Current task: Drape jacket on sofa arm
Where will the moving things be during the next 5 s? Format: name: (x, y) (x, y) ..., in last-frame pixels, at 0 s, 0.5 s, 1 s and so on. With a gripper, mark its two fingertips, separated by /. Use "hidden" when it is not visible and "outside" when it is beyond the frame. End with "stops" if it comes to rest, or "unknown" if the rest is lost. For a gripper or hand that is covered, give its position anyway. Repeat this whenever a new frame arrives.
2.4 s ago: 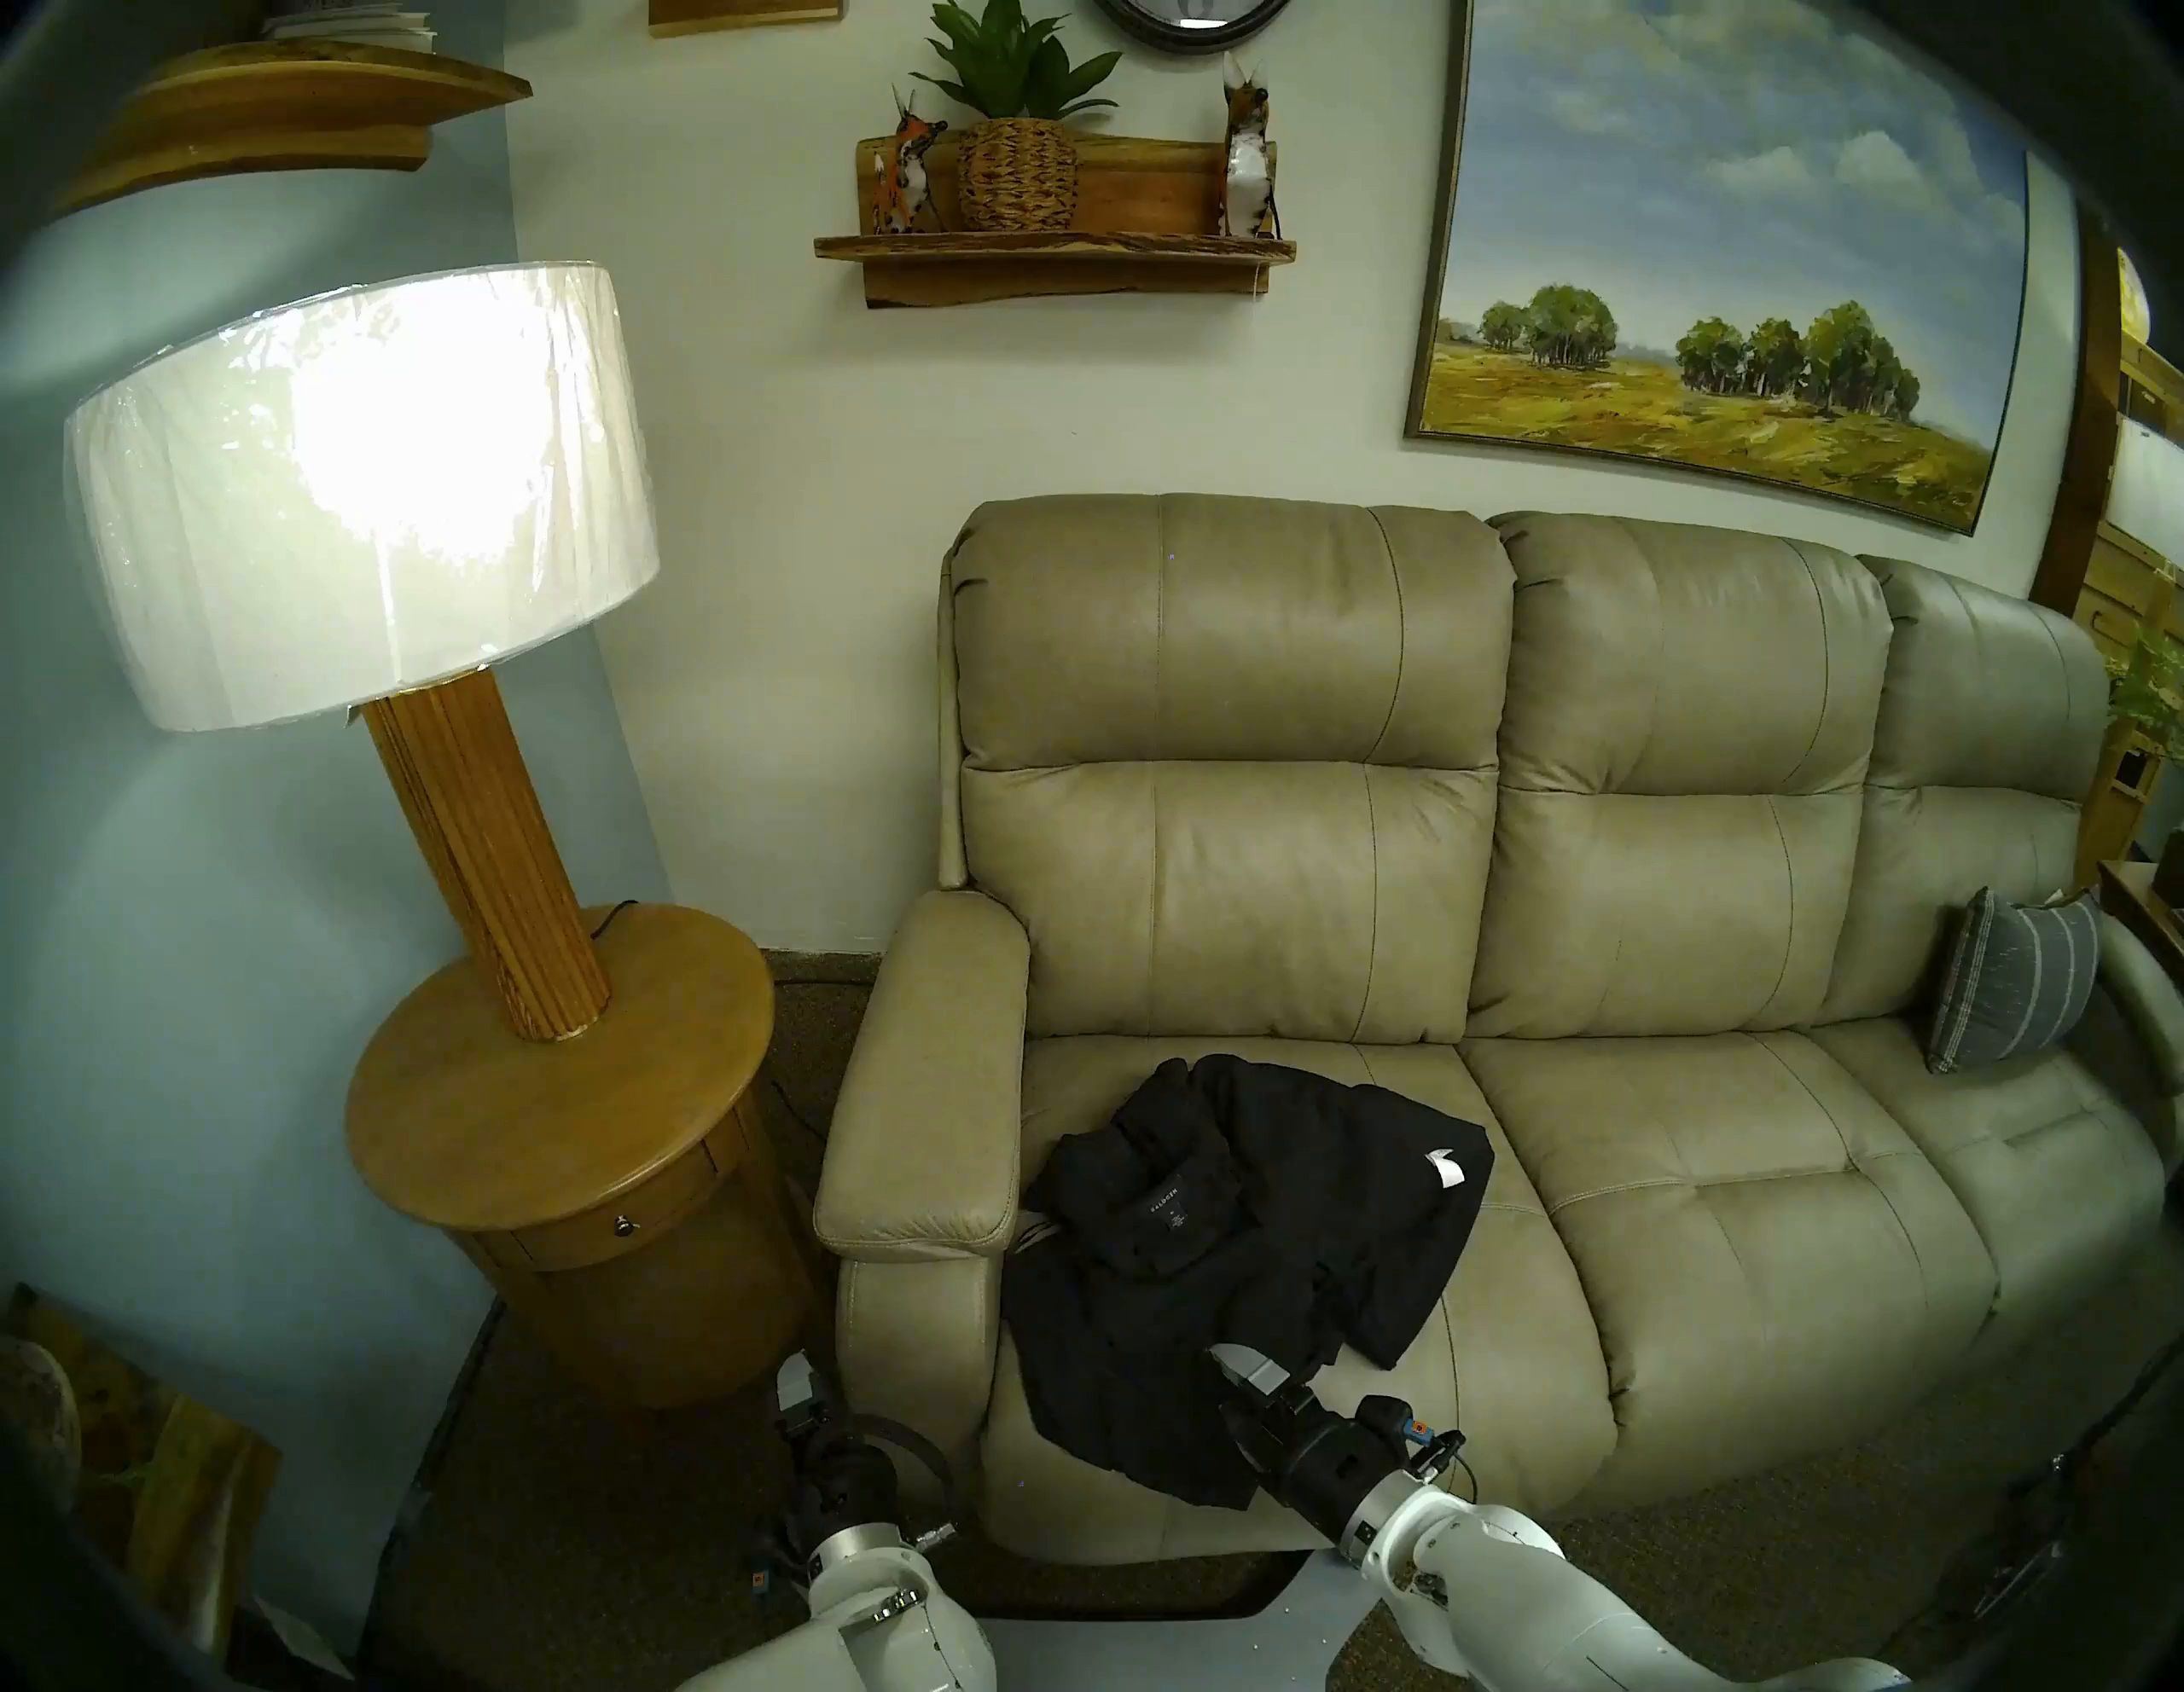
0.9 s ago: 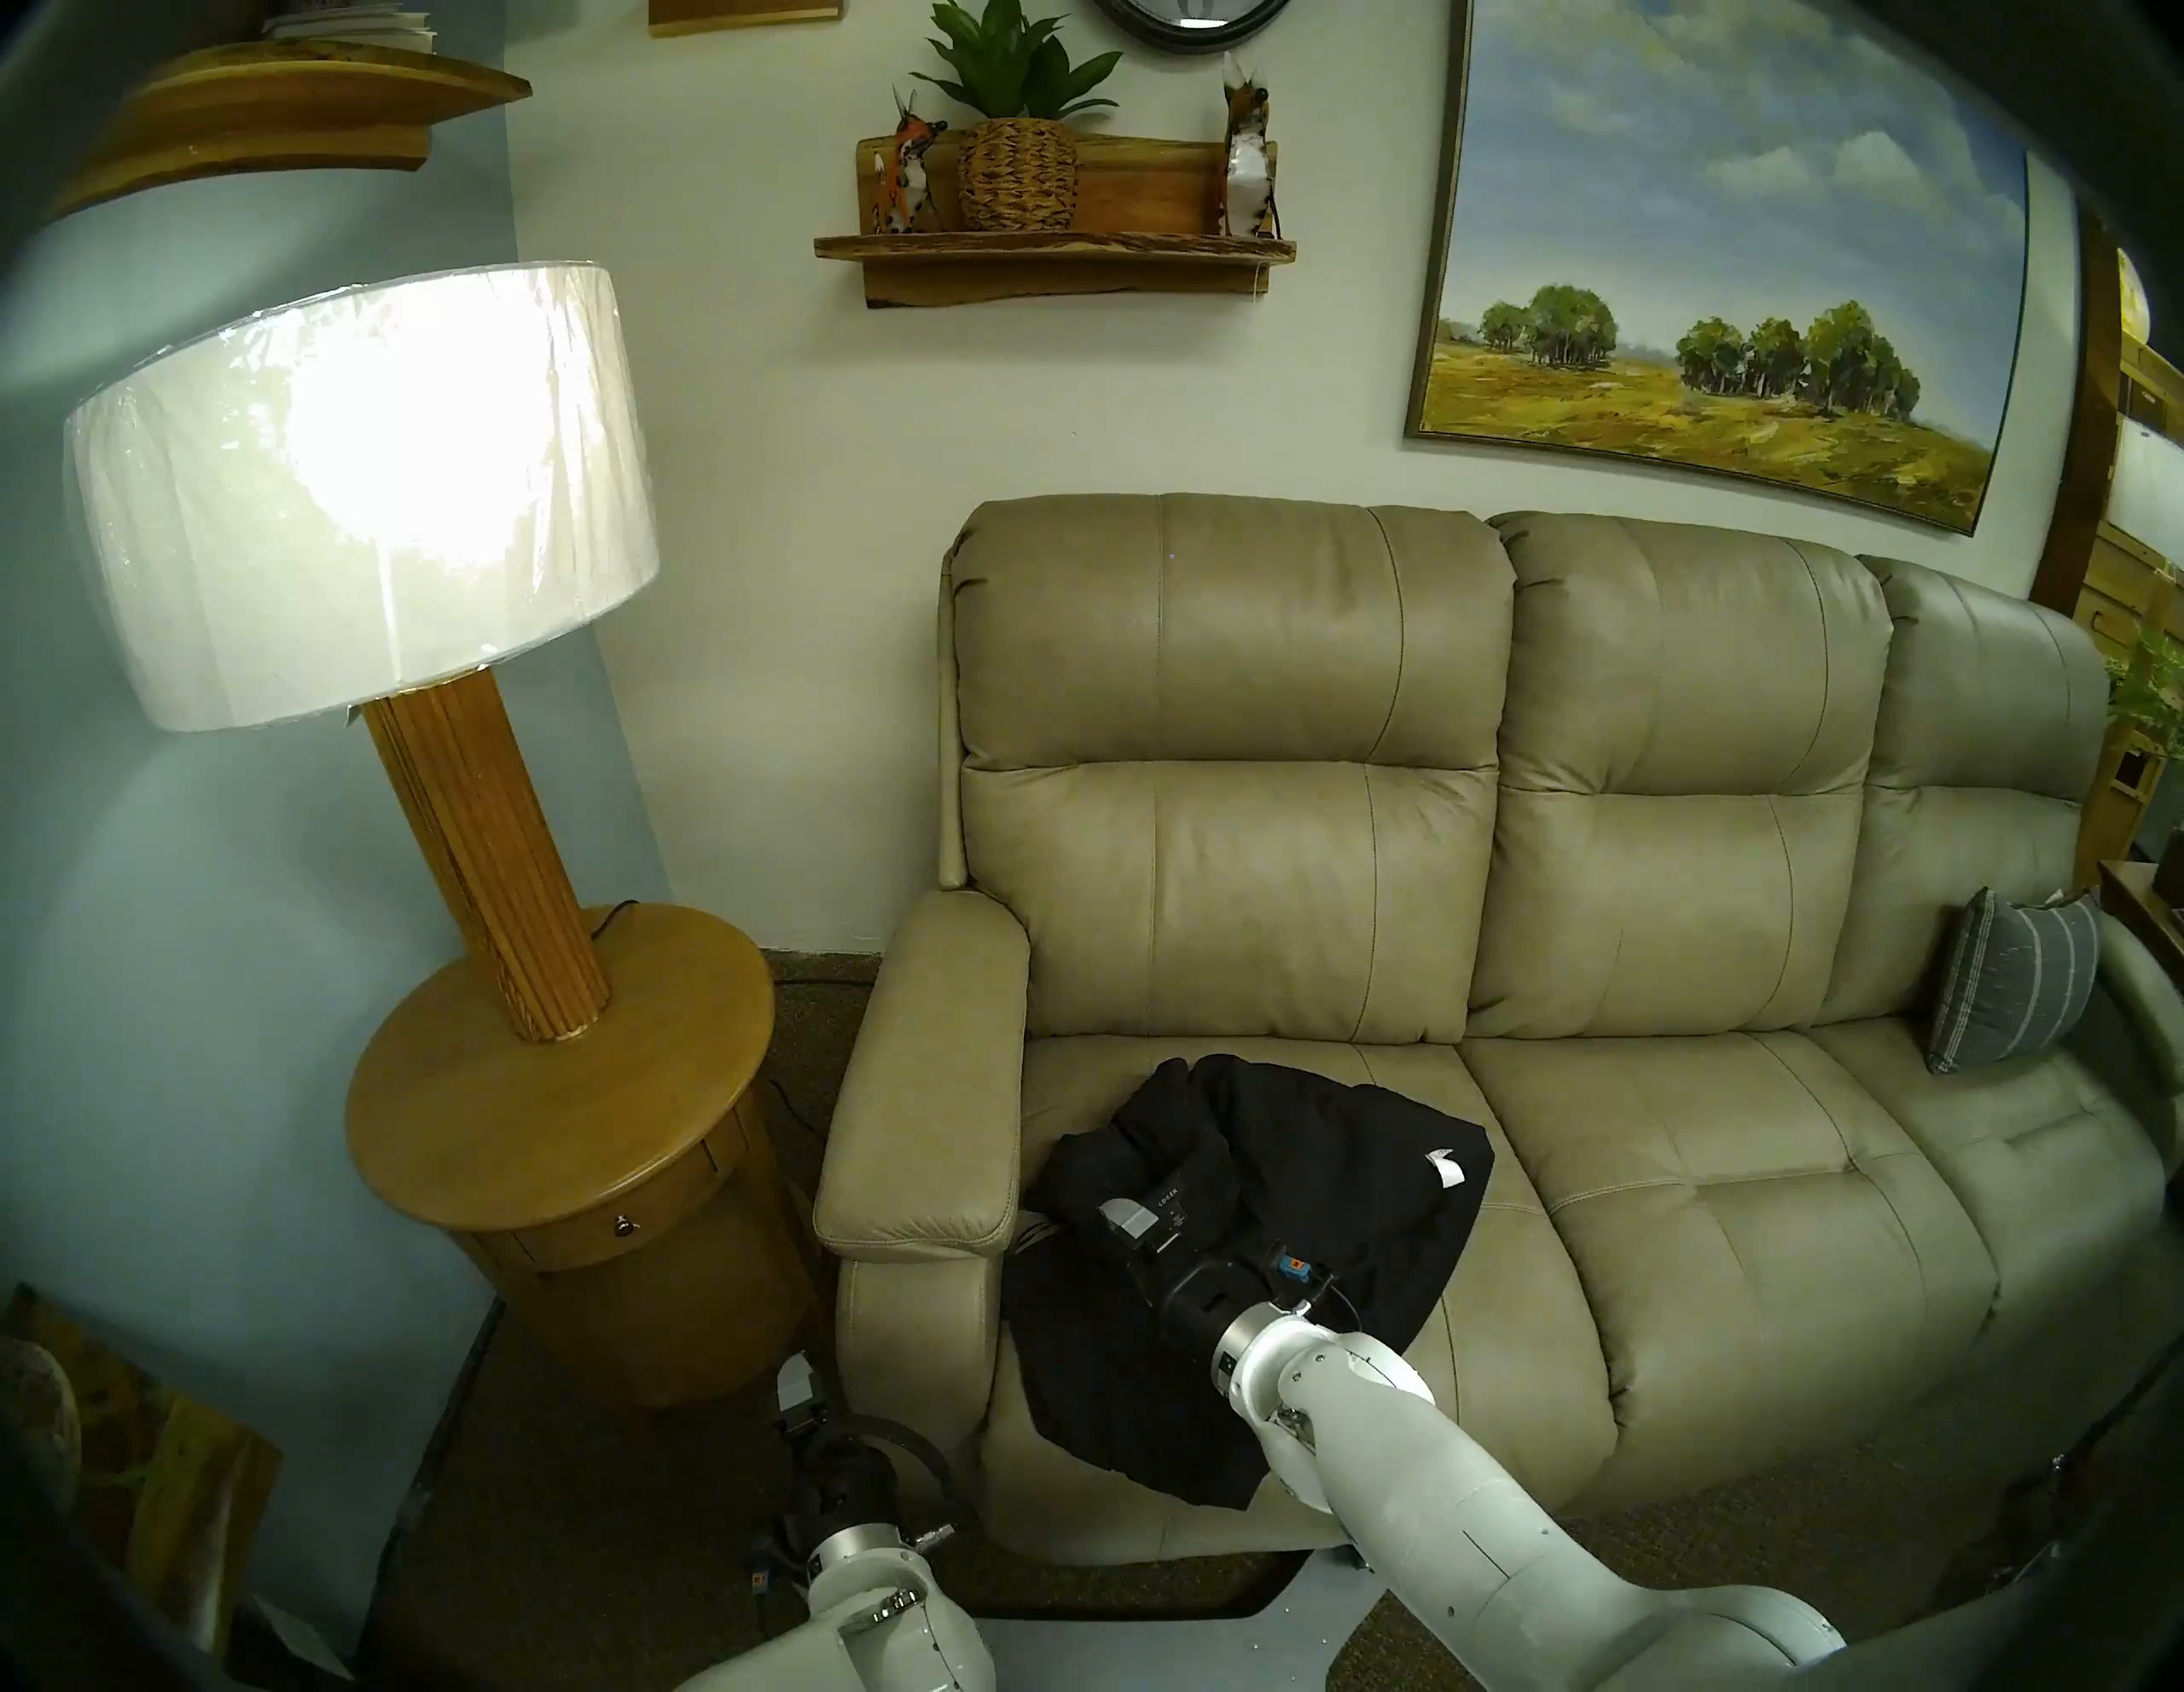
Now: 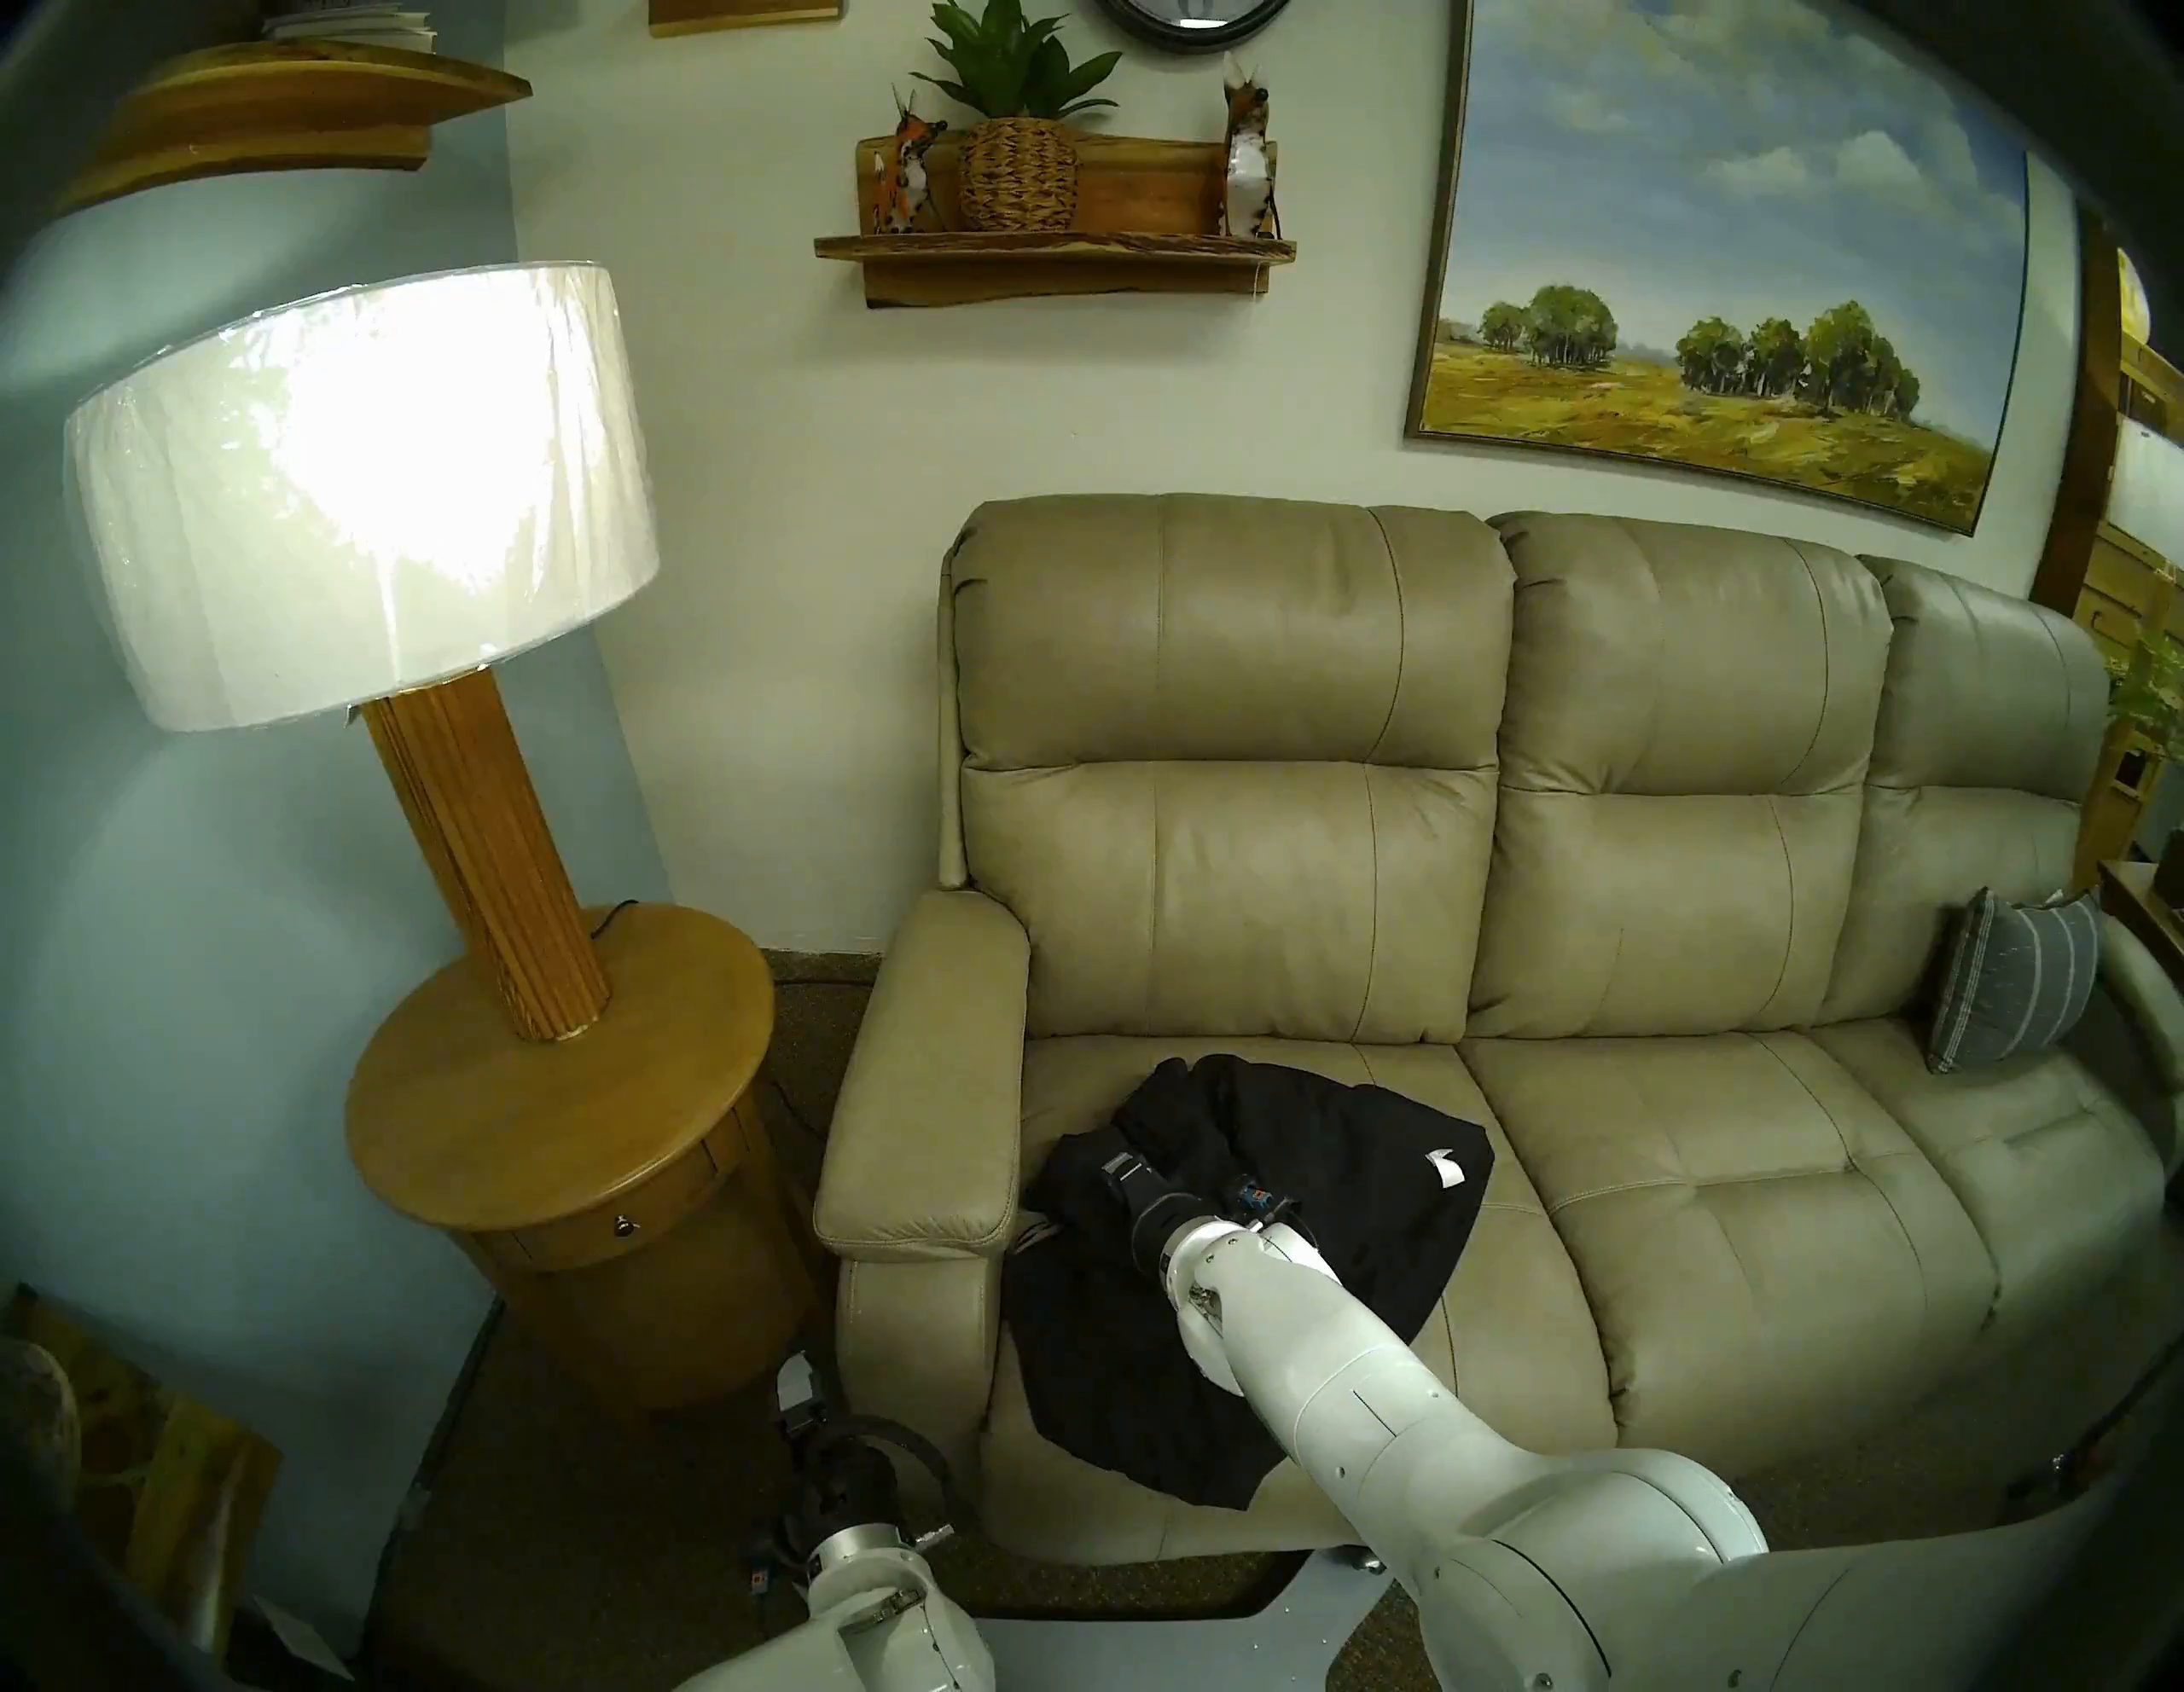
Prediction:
black jacket: (1232, 1259) (1230, 1259) (1216, 1249) (1136, 1225) (1065, 1224) (1046, 1230) (1048, 1231) (1060, 1231) stops
robot's right gripper: (1149, 1230)/(1109, 1168) (1117, 1256)/(1094, 1214) (1001, 1123)/(999, 1120) (809, 1030)/(807, 1028) (683, 1115)/(680, 1115) (722, 1207)/(633, 1200) (870, 1182)/(789, 1165) (934, 1116)/(873, 1073) (942, 1150)/(889, 1102) (1074, 1134)/(1032, 1082) (1243, 1188)/(1213, 1130)

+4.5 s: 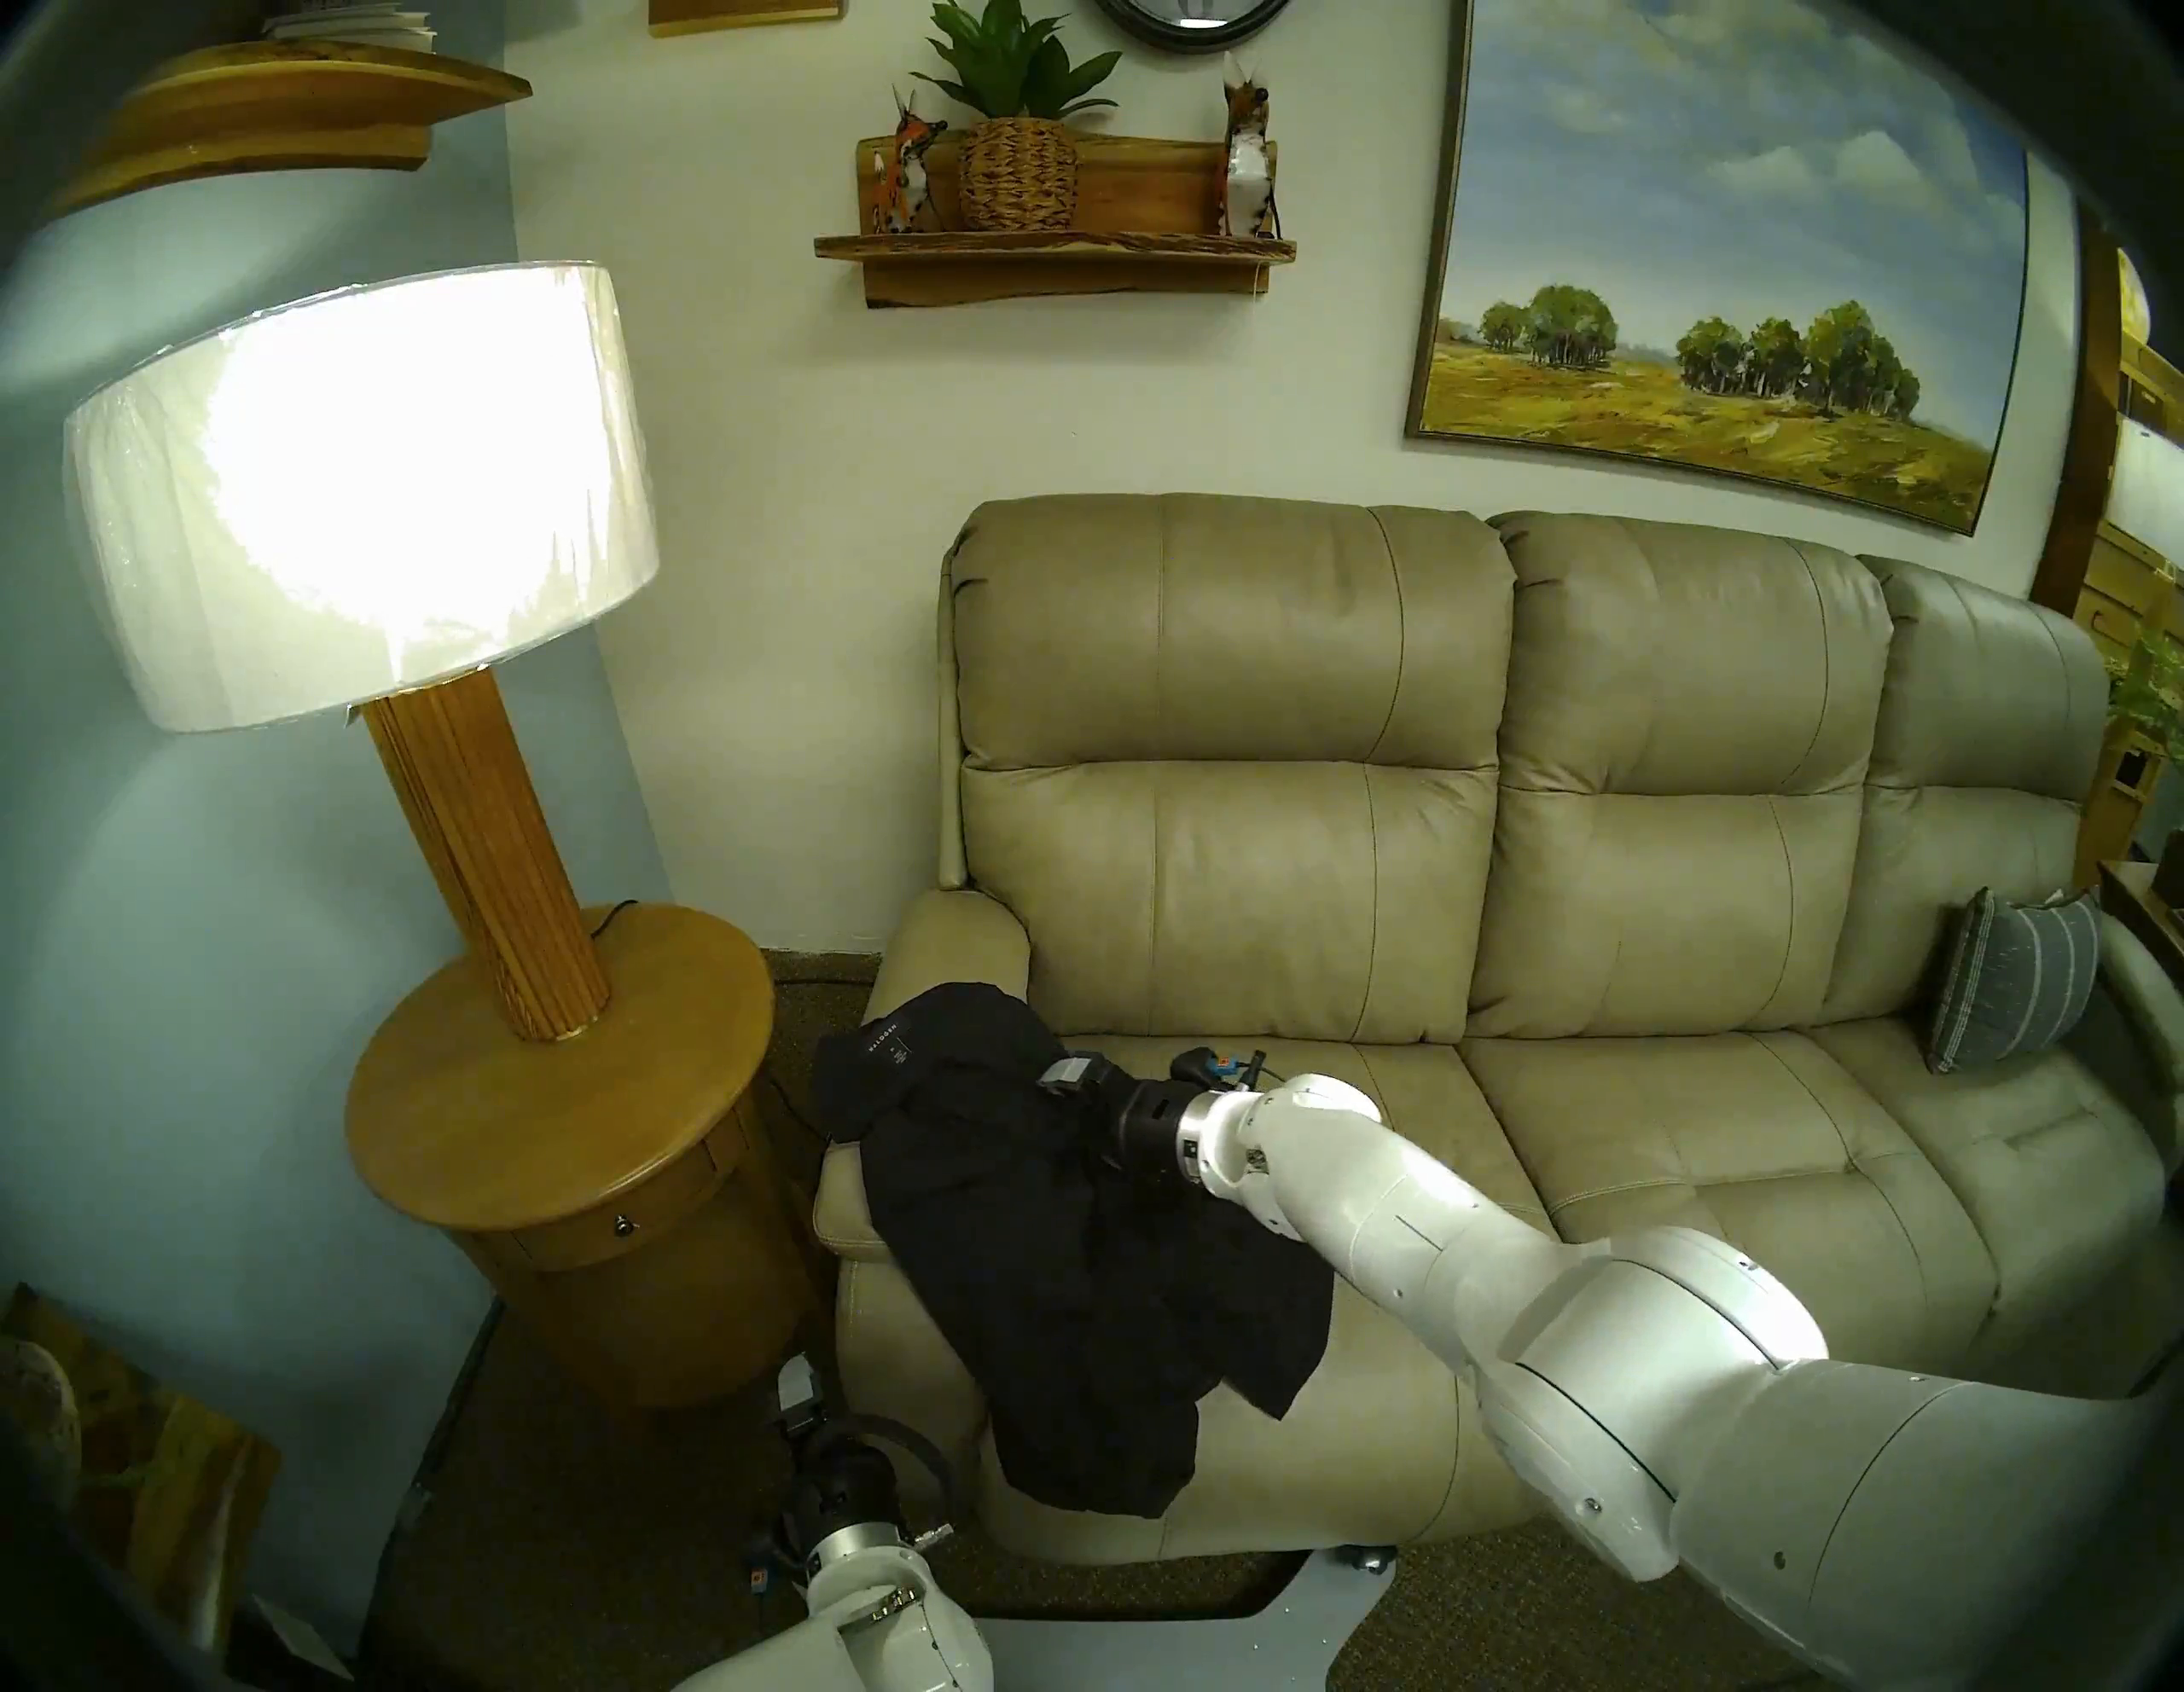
black jacket: (1071, 1231) (1071, 1231) (1071, 1231) (1071, 1231) (1074, 1233) (1075, 1233) (1067, 1219) (1033, 1213) (997, 1223) (985, 1233) (977, 1240)
robot's left gripper: (836, 1423)/(799, 1361) (843, 1394)/(804, 1335) (918, 1181)/(865, 1132) (916, 1065)/(853, 1015) (928, 1100)/(870, 1045) (924, 1085)/(906, 1066) (858, 1068)/(849, 1062) (766, 1135)/(757, 1131) (734, 1238)/(725, 1234) (725, 1262)/(716, 1258) (711, 1285)/(702, 1281)
robot's right gripper: (1074, 1134)/(1032, 1082) (1243, 1188)/(1213, 1130) (1291, 1206)/(1271, 1145) (1280, 1207)/(1272, 1147) (1256, 1198)/(1254, 1143) (1249, 1196)/(1248, 1142) (1247, 1230)/(1235, 1175) (1214, 1273)/(1190, 1222) (1202, 1313)/(1171, 1268) (1195, 1318)/(1165, 1273) (1191, 1329)/(1160, 1284)

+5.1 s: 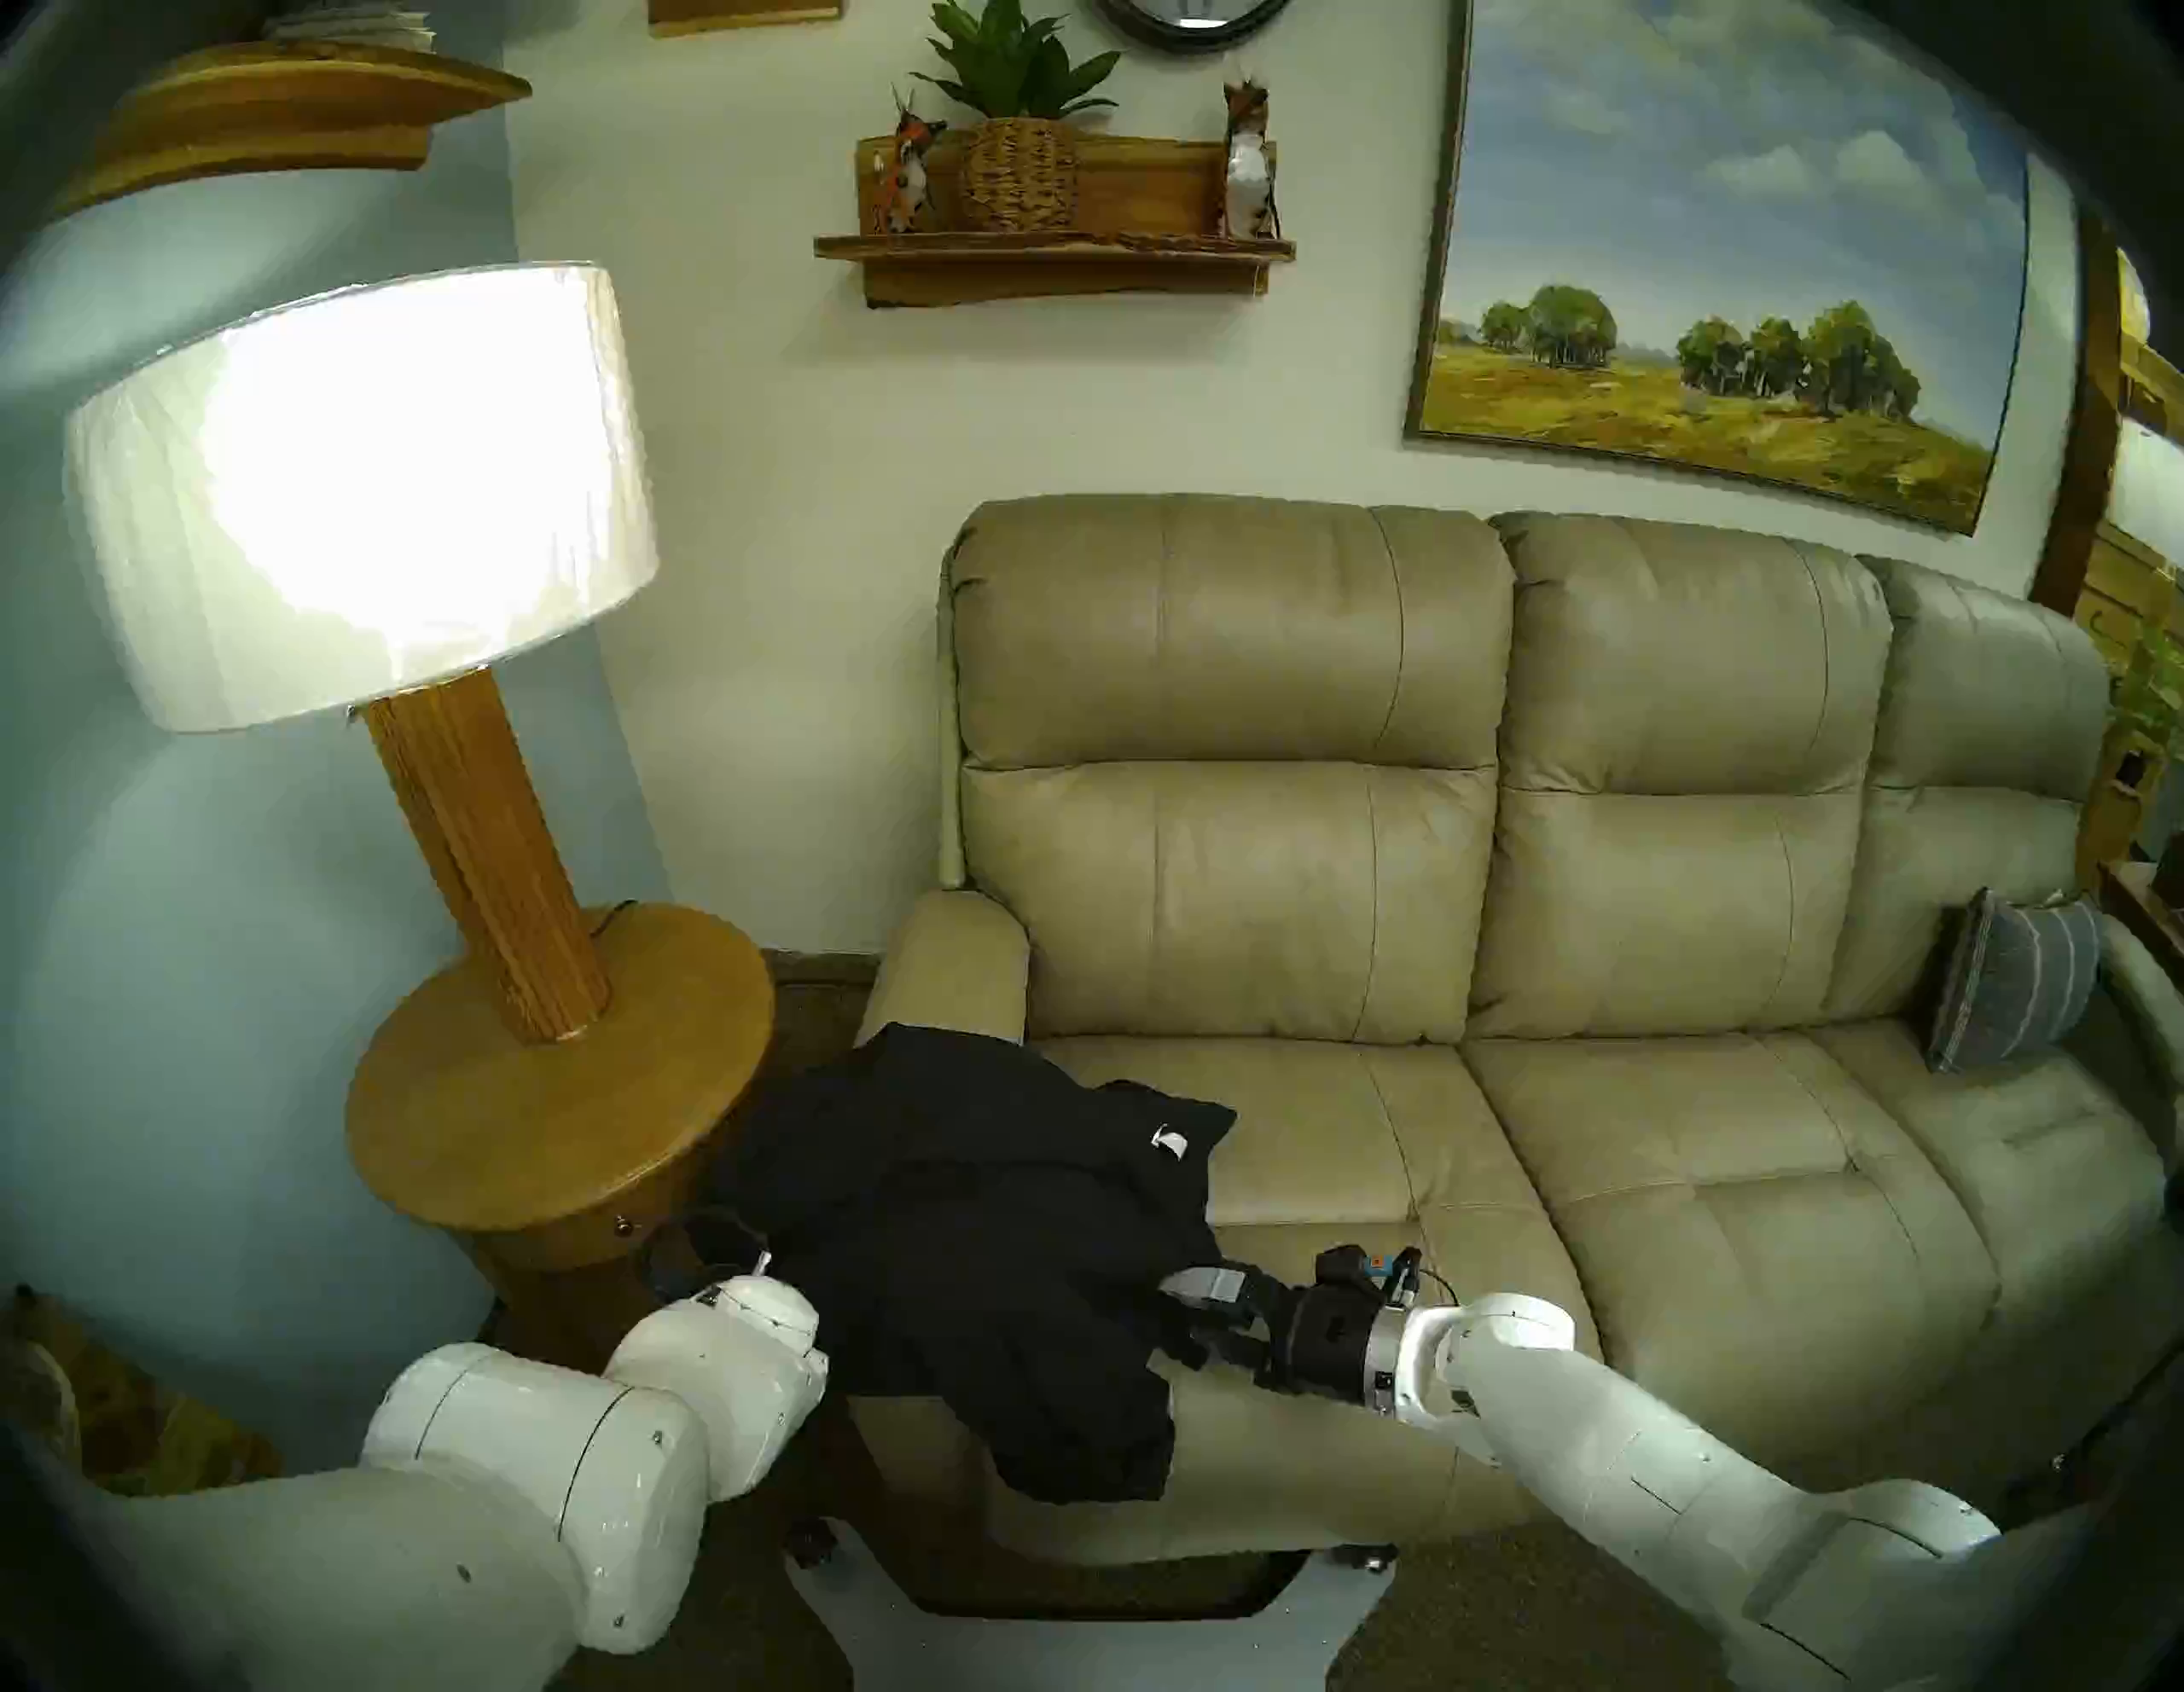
robot's left gripper: (710, 1290)/(702, 1286) (722, 1313)/(669, 1287) (717, 1306)/(665, 1279) (748, 1317)/(683, 1280) (779, 1291)/(717, 1254) (797, 1319)/(743, 1283) (806, 1378)/(750, 1345) (805, 1374)/(746, 1346) (805, 1373)/(748, 1345) (827, 1332)/(774, 1304) (855, 1266)/(805, 1240)
robot's right gripper: (1190, 1331)/(1159, 1286) (1184, 1333)/(1153, 1287) (1191, 1338)/(1160, 1290) (1187, 1360)/(1156, 1313) (1192, 1377)/(1158, 1331) (1187, 1357)/(1155, 1309) (1199, 1367)/(1167, 1317) (1209, 1389)/(1178, 1337) (1202, 1387)/(1171, 1334) (1191, 1390)/(1161, 1336) (1184, 1393)/(1154, 1338)

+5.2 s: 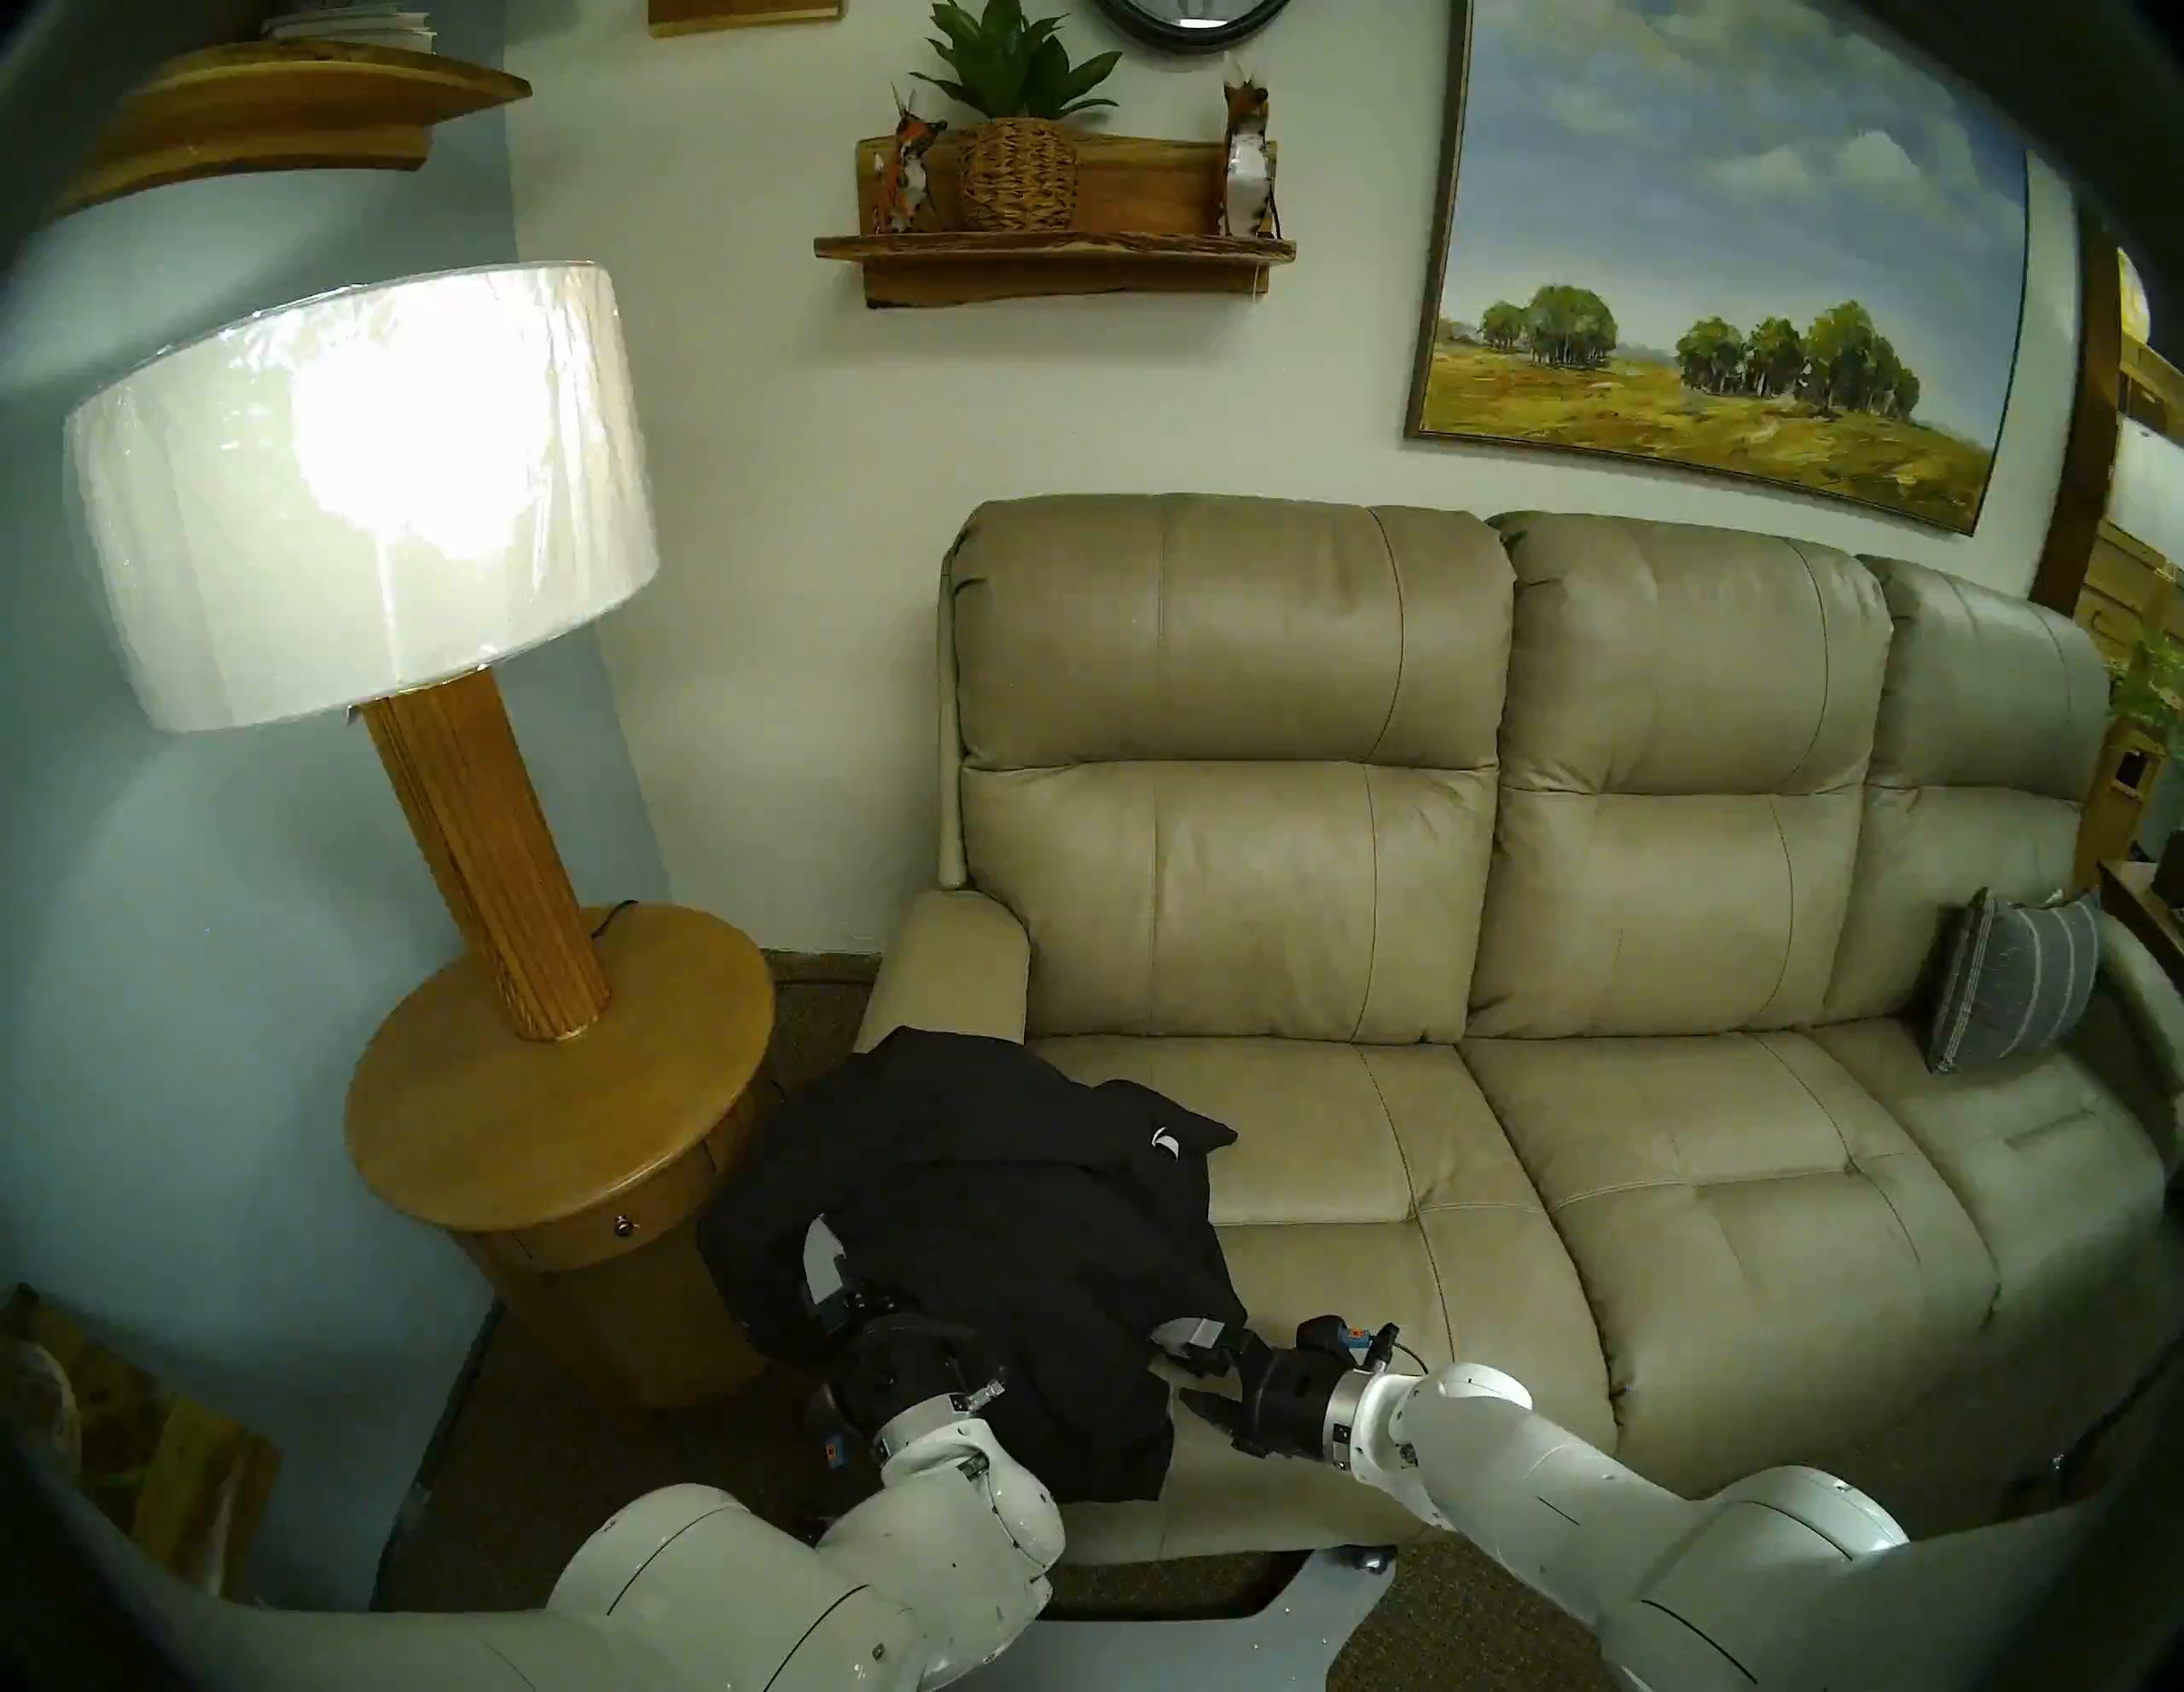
robot's left gripper: (867, 1247)/(818, 1222) (872, 1217)/(822, 1196) (797, 1123)/(794, 1122) (766, 1090)/(762, 1089) (796, 1177)/(740, 1149) (787, 1317)/(738, 1286) (786, 1312)/(742, 1287) (850, 1237)/(806, 1215) (975, 1103)/(930, 1080) (983, 1115)/(936, 1087) (964, 1136)/(915, 1107)

